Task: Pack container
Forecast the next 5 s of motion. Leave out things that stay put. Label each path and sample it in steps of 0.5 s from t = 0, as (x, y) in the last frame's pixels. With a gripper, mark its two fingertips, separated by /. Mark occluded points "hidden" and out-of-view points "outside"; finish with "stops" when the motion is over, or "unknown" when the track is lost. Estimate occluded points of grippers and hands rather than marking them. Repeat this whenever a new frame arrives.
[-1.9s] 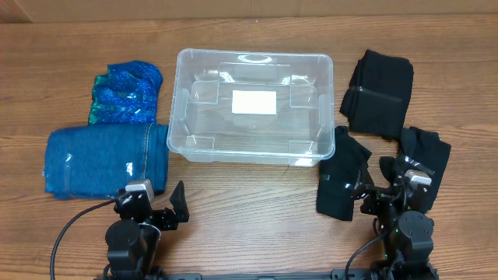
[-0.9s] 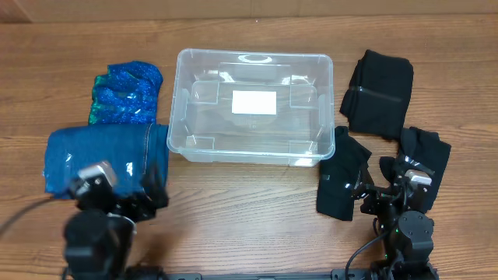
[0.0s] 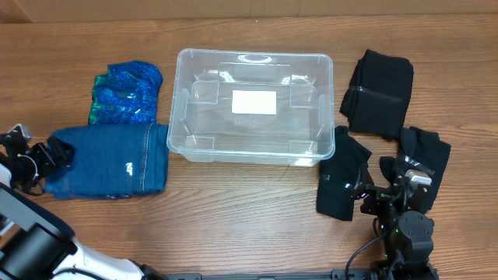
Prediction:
folded blue jeans: (107, 160) (72, 125) (262, 88) (260, 112) (258, 114) stops
blue-green sequined garment: (124, 110) (120, 110) (117, 110) (117, 110) (119, 111) (152, 88) (193, 59) (216, 99) (215, 104) stops
robot's left gripper: (46, 167)/(71, 146) (27, 112)/(29, 108) (228, 59)/(232, 56) (120, 77)/(155, 55) (84, 99)/(111, 89) (119, 107)/(119, 107) (180, 28)/(181, 28) (192, 85)/(215, 72) (215, 60)/(230, 57) (202, 69)/(232, 65) (86, 98)/(130, 81)

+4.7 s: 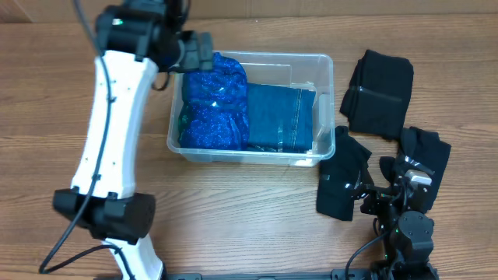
narrow black garment: (342, 173) (342, 173) (342, 173) (342, 173) (363, 149) (309, 119) (281, 109) stops
small taped black garment: (417, 168) (417, 168) (417, 168) (417, 168) (417, 168) (417, 168) (417, 168) (417, 168) (415, 164) (411, 154) (327, 111)
robot's left gripper: (162, 64)/(206, 57) (78, 100)/(121, 81) stops
robot's right gripper: (363, 167)/(402, 174) (340, 173)/(374, 171) (341, 160)/(378, 169) (334, 174)/(361, 186) (356, 167)/(360, 168) (313, 89)/(313, 89) (286, 91)/(288, 91) (344, 74)/(369, 75) (446, 140)/(470, 172) (416, 159)/(423, 169) (343, 93)/(347, 93)

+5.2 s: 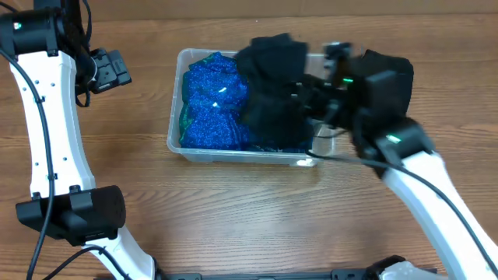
small taped black garment: (272, 86) (269, 111) (269, 112) (269, 112) (269, 112) (269, 112) hidden hidden hidden hidden hidden
large folded black garment: (378, 94) (378, 94) (378, 94) (378, 94) (377, 96) (337, 95) (273, 92) (274, 99) (275, 106) stops
robot's right gripper: (276, 84)/(280, 85) (284, 81)/(305, 84) (262, 100)/(279, 99) (431, 77)/(464, 99) (393, 89)/(413, 103) (394, 60)/(398, 61) (275, 103)/(292, 108) (271, 95)/(274, 95) (285, 92)/(330, 88) (368, 162)/(417, 157) (347, 184)/(386, 181)

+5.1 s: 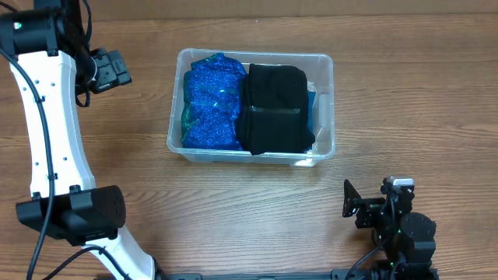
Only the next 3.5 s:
robot's left gripper: (78, 99)/(122, 81) (78, 99)/(122, 81) (78, 99)/(122, 81) (88, 81)/(143, 67) (121, 145)/(167, 140) (133, 184)/(174, 182) (137, 186)/(177, 185) (137, 186)/(177, 185)

